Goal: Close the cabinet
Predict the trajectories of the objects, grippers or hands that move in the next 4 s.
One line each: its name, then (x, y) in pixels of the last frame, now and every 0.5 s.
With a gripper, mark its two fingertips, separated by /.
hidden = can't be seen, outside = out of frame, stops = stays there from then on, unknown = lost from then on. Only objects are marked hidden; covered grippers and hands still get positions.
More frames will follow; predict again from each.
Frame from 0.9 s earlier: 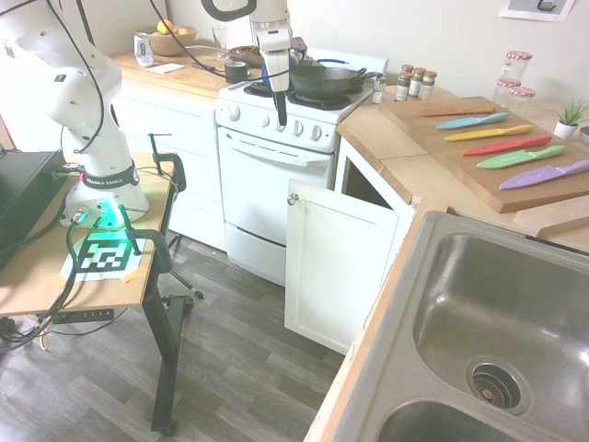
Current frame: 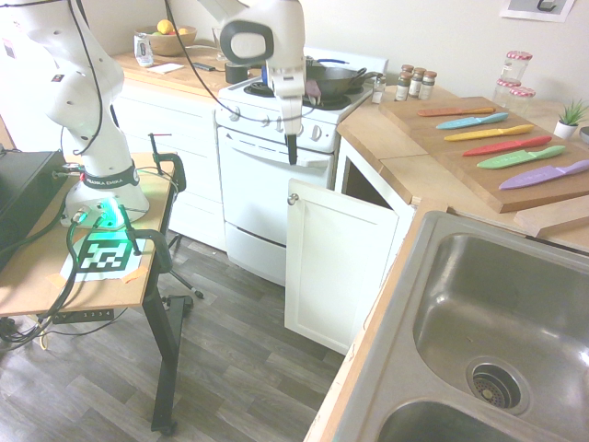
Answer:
gripper: (293, 158)/(290, 144) (304, 192)/(301, 176) (315, 210)/(311, 194) (317, 212)/(313, 196) (316, 209)/(314, 198) (315, 204)/(314, 201) (312, 204)/(312, 204) (312, 194)/(312, 194) (327, 177)/(327, 177)

